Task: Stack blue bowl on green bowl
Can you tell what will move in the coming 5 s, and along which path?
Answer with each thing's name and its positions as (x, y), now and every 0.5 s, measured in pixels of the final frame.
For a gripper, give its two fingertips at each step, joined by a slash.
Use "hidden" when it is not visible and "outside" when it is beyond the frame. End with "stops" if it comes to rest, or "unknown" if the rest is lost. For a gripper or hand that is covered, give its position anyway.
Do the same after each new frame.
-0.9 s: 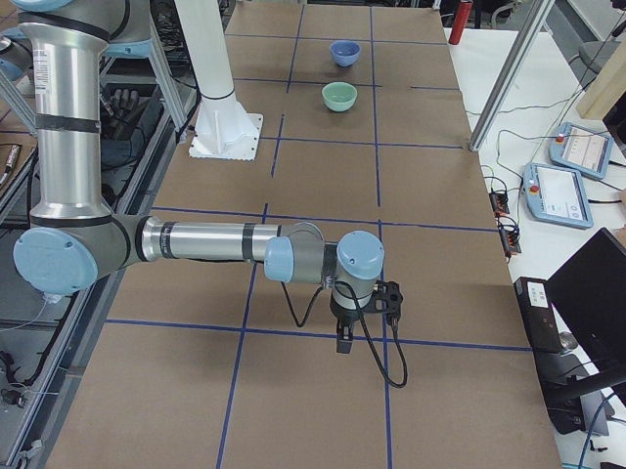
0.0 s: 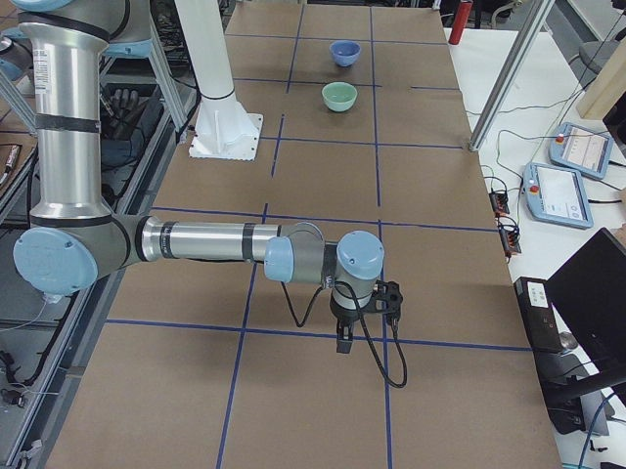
blue bowl: (344, 53) (344, 53) (344, 53) (344, 53) (344, 53) (346, 49) (349, 45) (346, 58) (343, 75) (340, 90) (340, 91)
left gripper: outside (340, 20)/(340, 17) (341, 25)/(341, 22) (342, 34)/(342, 31) (343, 43)/(343, 39) (344, 42)/(344, 38) (346, 36)/(346, 33) (343, 49)/(342, 46) (338, 66)/(338, 63) (335, 79)/(334, 76) (340, 73)/(339, 70)

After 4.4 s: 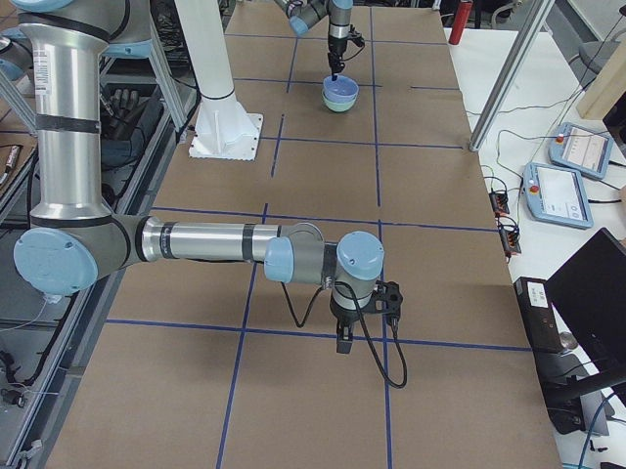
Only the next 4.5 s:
left gripper: (335, 80)/(334, 77) (339, 74)/(338, 71) (344, 68)/(343, 65) (348, 61)/(347, 57) (352, 19)/(352, 16) outside outside outside outside outside

